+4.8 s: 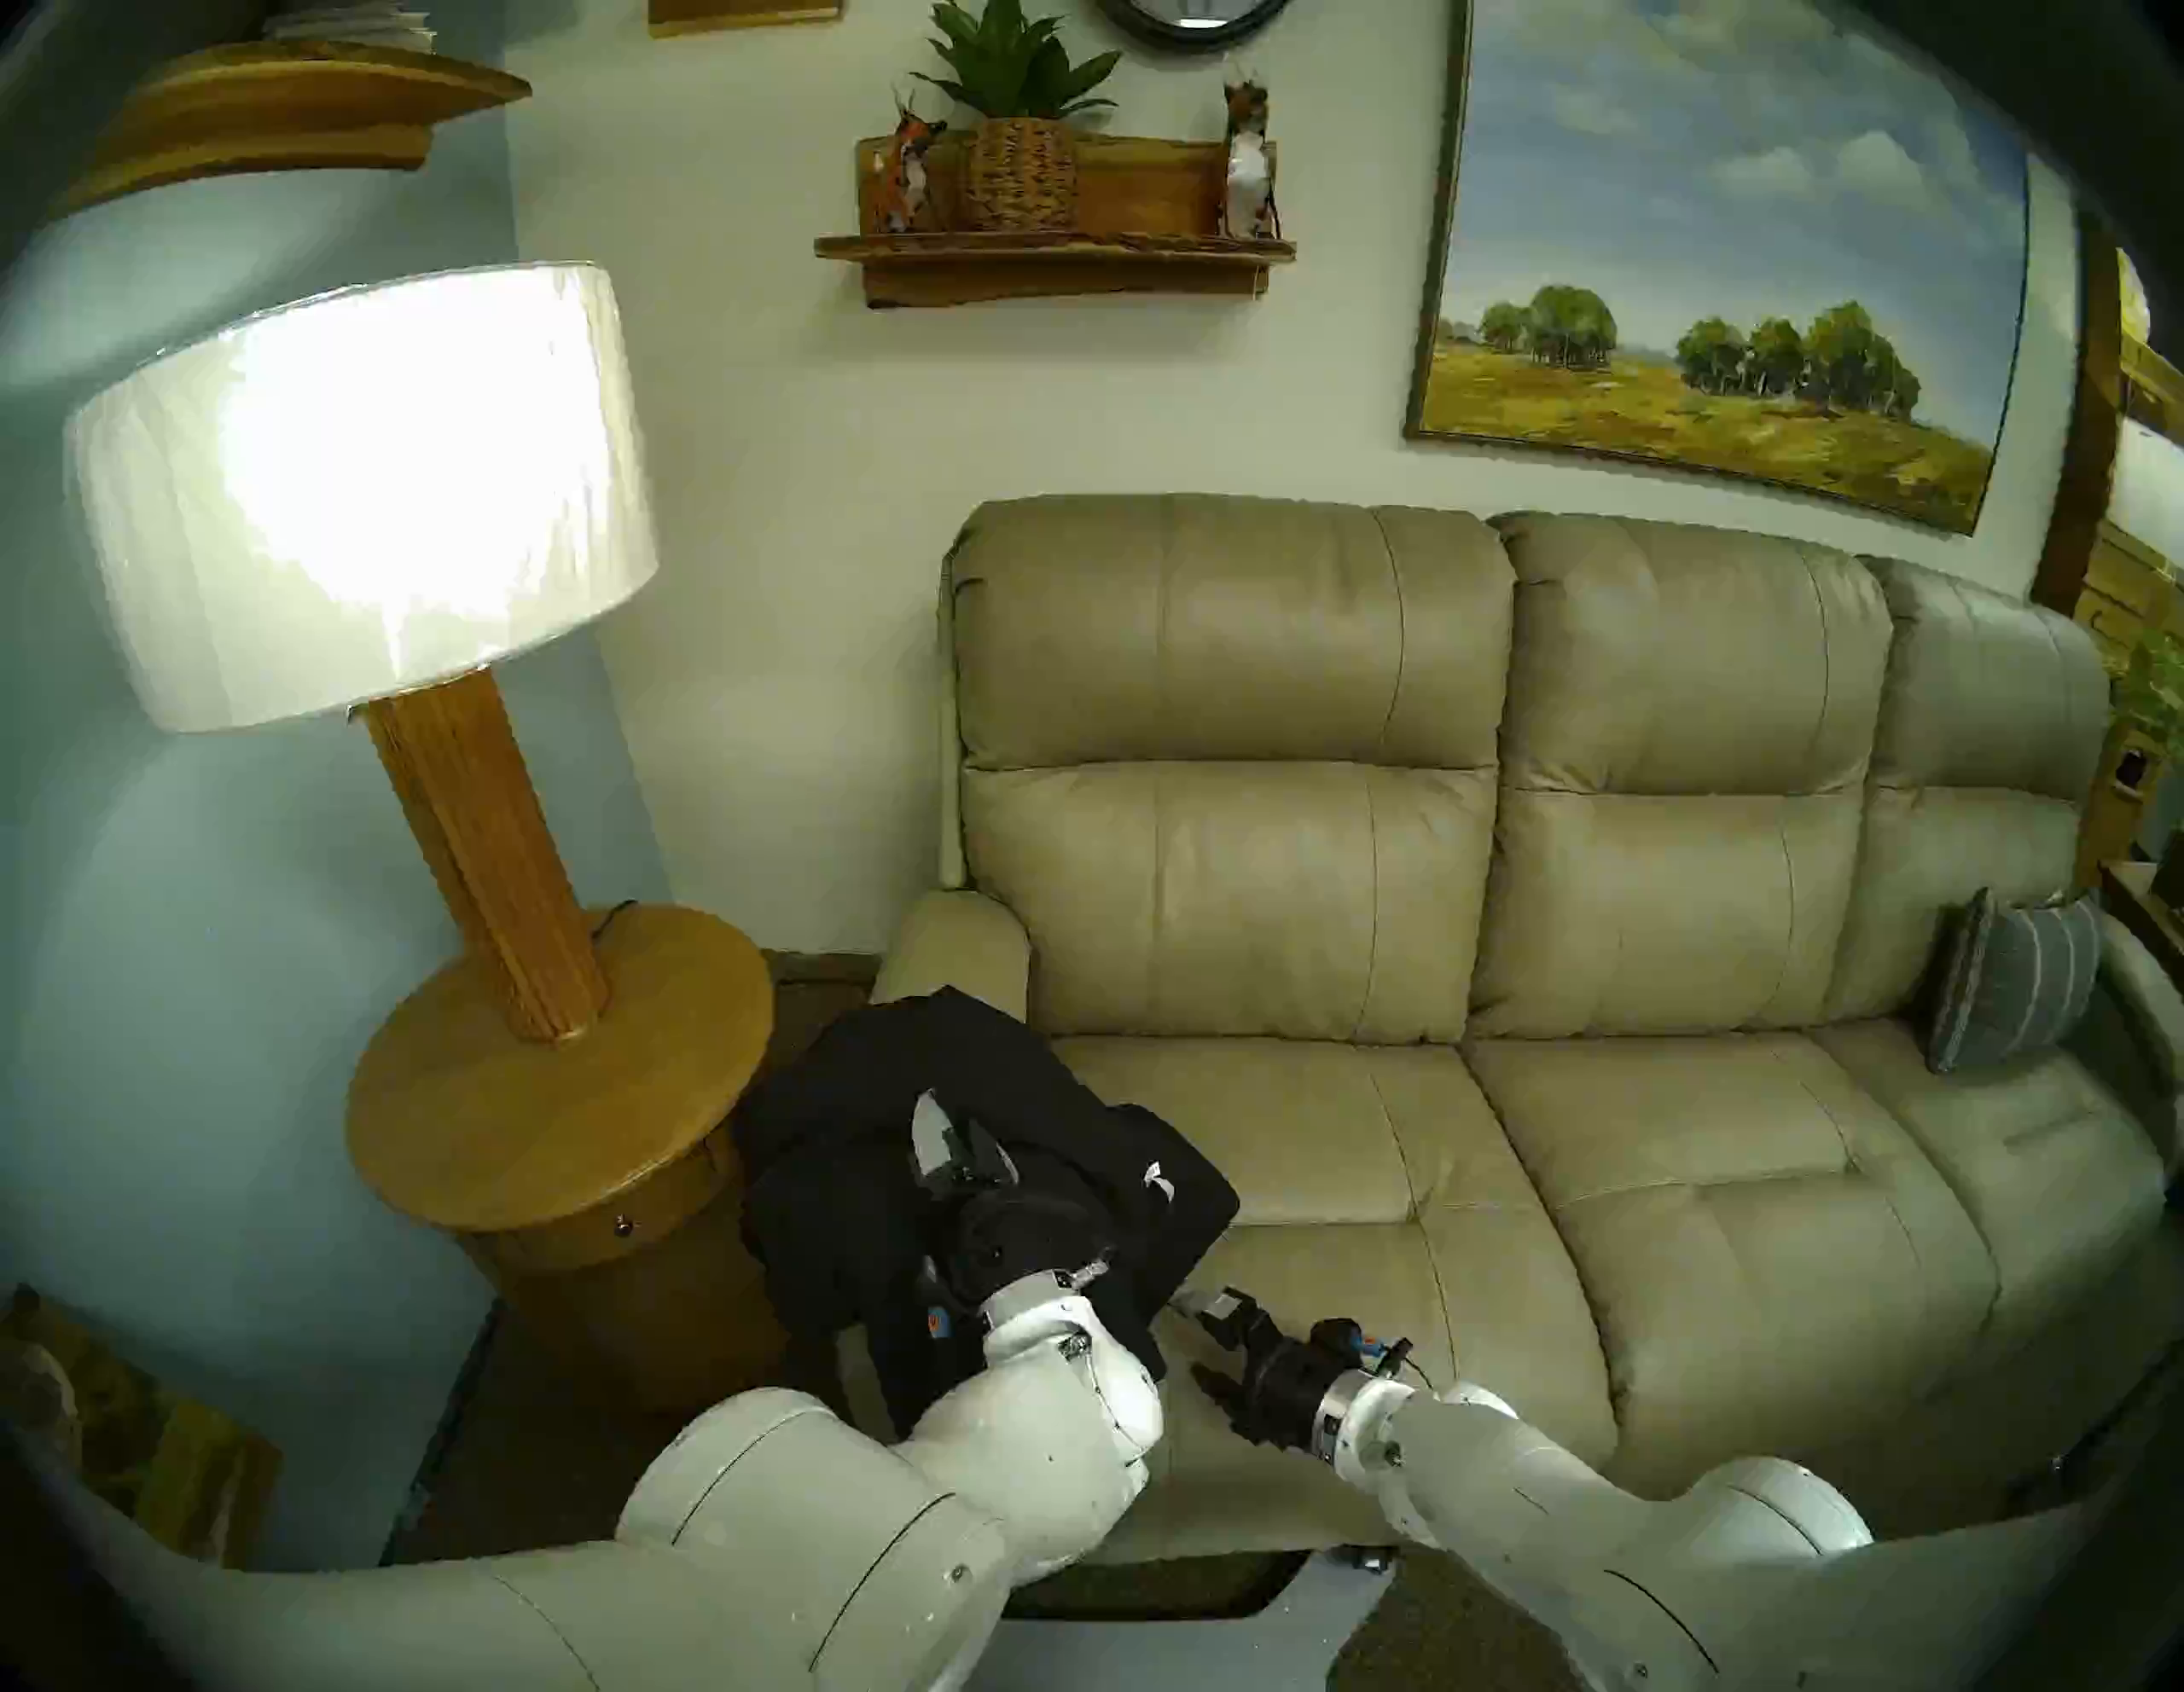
black jacket: (973, 1218) (973, 1218) (976, 1211) (982, 1185) (983, 1167) stops
robot's left gripper: (972, 1126)/(925, 1097) (956, 1175)/(904, 1144) (972, 1123)/(918, 1085) (942, 1052)/(884, 1009) (945, 1021)/(885, 978) (957, 998)/(896, 956) (963, 1021)/(907, 972) (959, 1032)/(909, 979) (981, 1079)/(940, 1022) (990, 1131)/(956, 1075) (935, 1186)/(908, 1133)
robot's right gripper: (1190, 1364)/(1170, 1301) (1193, 1363)/(1173, 1300) (1195, 1372)/(1174, 1309) (1193, 1367)/(1171, 1304) (1189, 1372)/(1165, 1310) (1192, 1376)/(1167, 1315) (1211, 1380)/(1186, 1318) (1196, 1386)/(1173, 1324) (1189, 1388)/(1165, 1328) (1183, 1390)/(1162, 1329) (1228, 1347)/(1214, 1285)

